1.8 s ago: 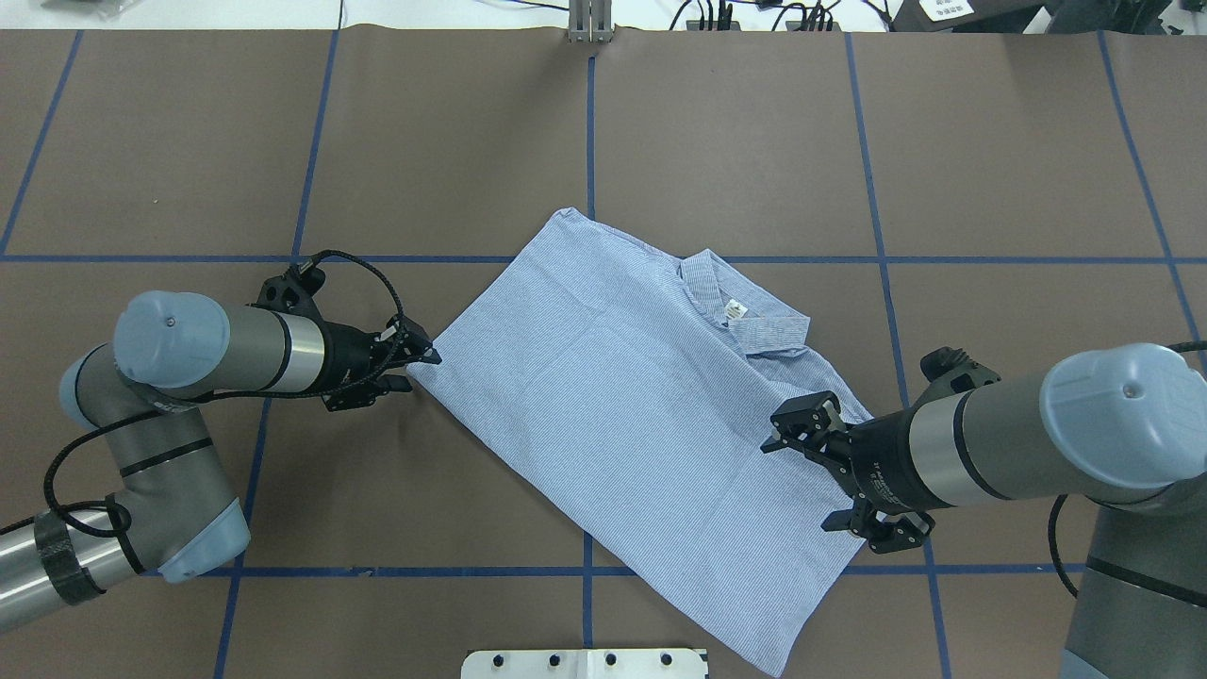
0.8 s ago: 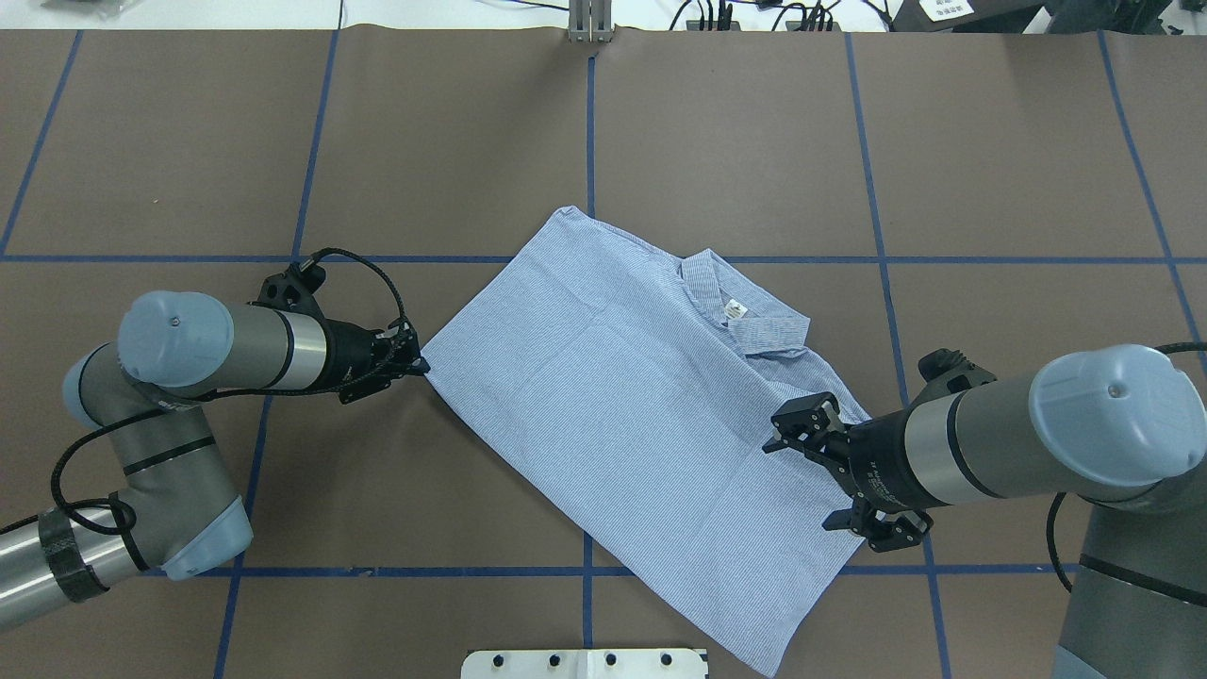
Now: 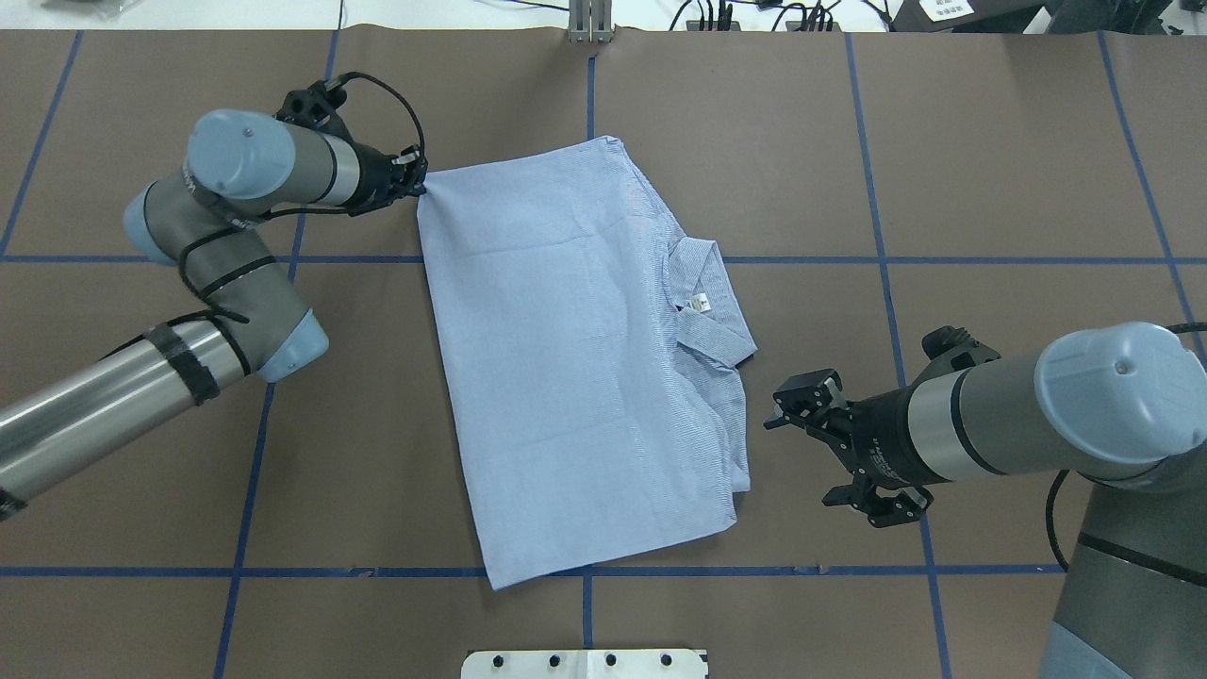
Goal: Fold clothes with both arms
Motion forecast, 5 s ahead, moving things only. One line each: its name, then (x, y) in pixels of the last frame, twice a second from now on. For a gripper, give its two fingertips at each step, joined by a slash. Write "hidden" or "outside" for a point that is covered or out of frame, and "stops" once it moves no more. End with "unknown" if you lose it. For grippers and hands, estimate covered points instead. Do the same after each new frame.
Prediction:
light blue collared shirt: (571, 360) (567, 350) (563, 339) stops
robot's left gripper: (421, 191)/(422, 191) (419, 144)/(432, 136) (380, 147)/(406, 133) (367, 153)/(393, 137) stops
robot's right gripper: (770, 424)/(824, 493) (751, 405)/(803, 473) (700, 403)/(748, 464) (669, 452)/(715, 508) (657, 438)/(698, 494) (661, 435)/(702, 491) (663, 438)/(698, 487) (665, 441)/(698, 487) (666, 445)/(698, 489) (667, 450)/(696, 489) (677, 467)/(679, 469)

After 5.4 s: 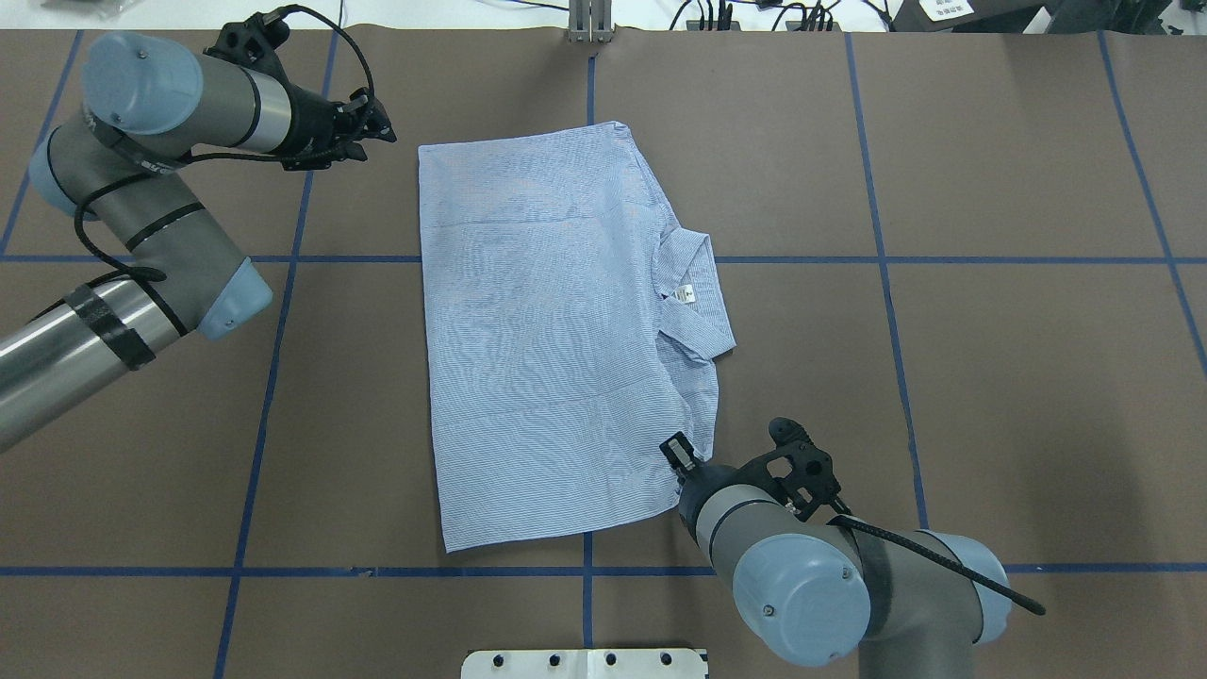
light blue collared shirt: (562, 336) (567, 347) (568, 349) (568, 349) (568, 349) (568, 349) (568, 349) (568, 350) (569, 355) (573, 375) (574, 387)
robot's left gripper: (366, 154)/(393, 137) (387, 245)/(412, 222) (405, 435)/(430, 409) (436, 534)/(461, 506) (442, 561)/(467, 532) (446, 565)/(467, 541) (451, 563)/(466, 546) (453, 564)/(466, 550) (464, 560)/(464, 559) (470, 561)/(471, 561) (439, 506)/(439, 505)
robot's right gripper: (681, 464)/(682, 465) (685, 475)/(686, 477) (686, 477)/(687, 479) (685, 477)/(686, 479) (684, 478)/(685, 480) (684, 478)/(685, 480) (683, 478)/(684, 480) (683, 478)/(684, 480) (683, 477)/(684, 479) (704, 494)/(705, 496) (723, 457)/(724, 459)

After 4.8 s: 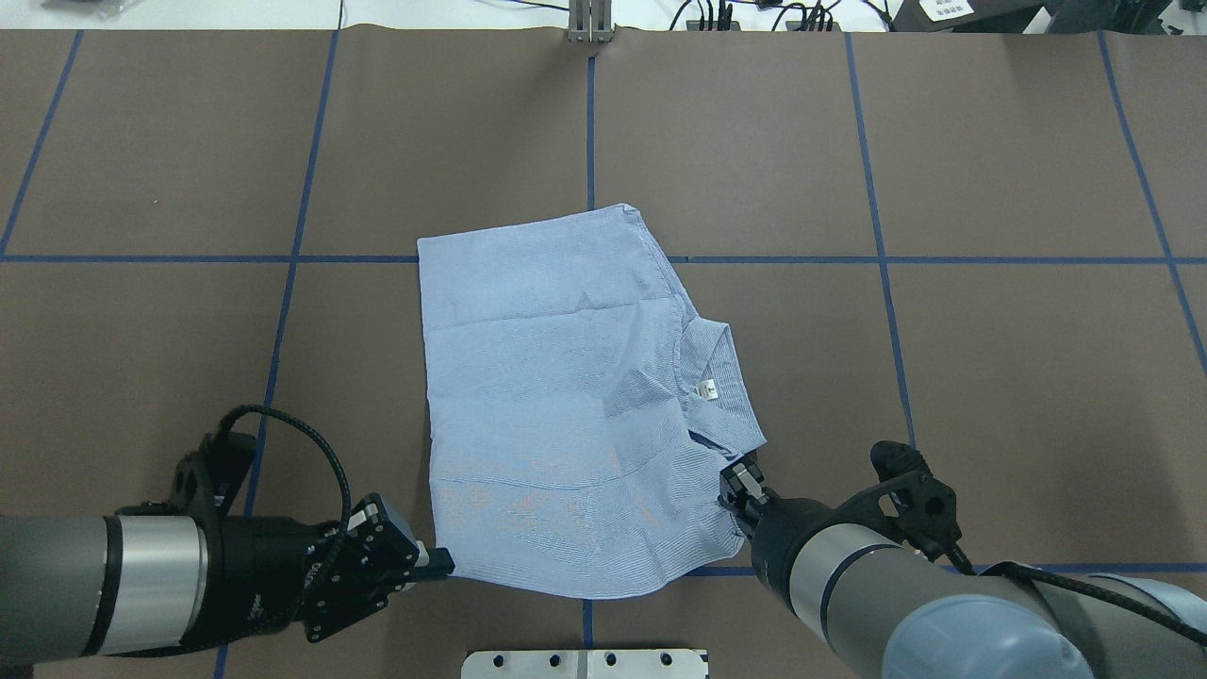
light blue collared shirt: (575, 405) (573, 360) (571, 341) (564, 326) (559, 312) (557, 302) stops
robot's left gripper: (450, 560)/(451, 559) (434, 396)/(435, 395) (426, 294)/(426, 293) (427, 249)/(428, 248) (419, 229)/(420, 228) (419, 215)/(420, 214) (385, 210)/(407, 183) (343, 190)/(377, 164) (216, 174)/(256, 169) (64, 170)/(114, 188) outside/(24, 221)
robot's right gripper: (725, 494)/(726, 496) (701, 377)/(702, 379) (681, 293)/(682, 295) (645, 243)/(646, 244) (630, 219)/(632, 220) (621, 198)/(622, 200) (611, 141)/(640, 179) (667, 112)/(714, 156) (832, 119)/(892, 149) (1006, 137)/(1074, 145) (1163, 140)/outside

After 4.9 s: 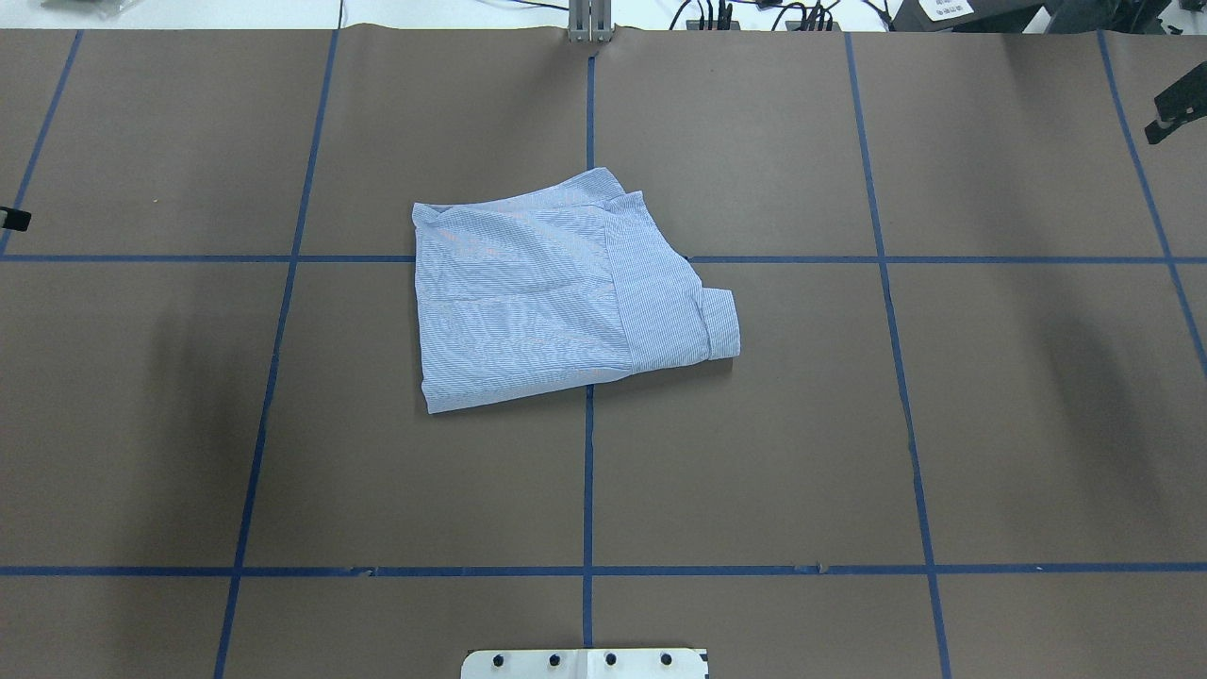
robot's left gripper: outside/(31, 221) outside outside outside outside outside outside outside outside outside outside
robot's right gripper: (1148, 139)/outside outside outside outside outside outside outside outside stops

